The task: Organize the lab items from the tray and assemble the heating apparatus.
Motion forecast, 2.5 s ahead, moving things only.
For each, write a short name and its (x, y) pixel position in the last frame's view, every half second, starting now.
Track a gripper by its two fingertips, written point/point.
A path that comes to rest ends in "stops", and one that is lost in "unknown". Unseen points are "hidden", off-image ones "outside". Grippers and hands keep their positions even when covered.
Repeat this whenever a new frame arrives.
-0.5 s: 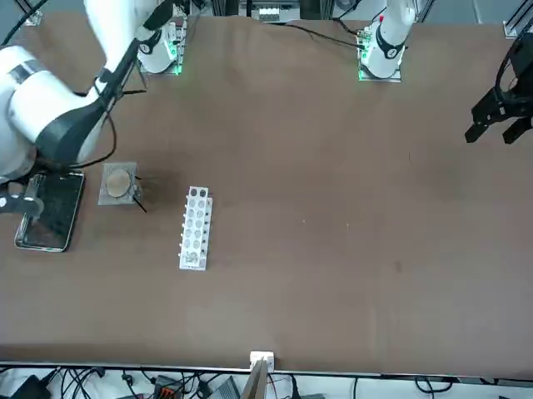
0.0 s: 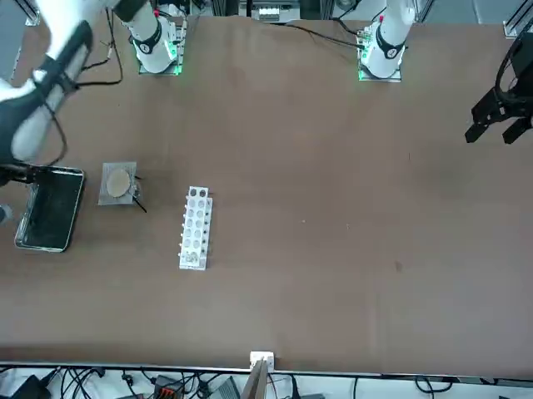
left gripper: outside outside outside (59, 155)/(22, 152) (68, 137)/(32, 136) (77, 119)/(42, 120)

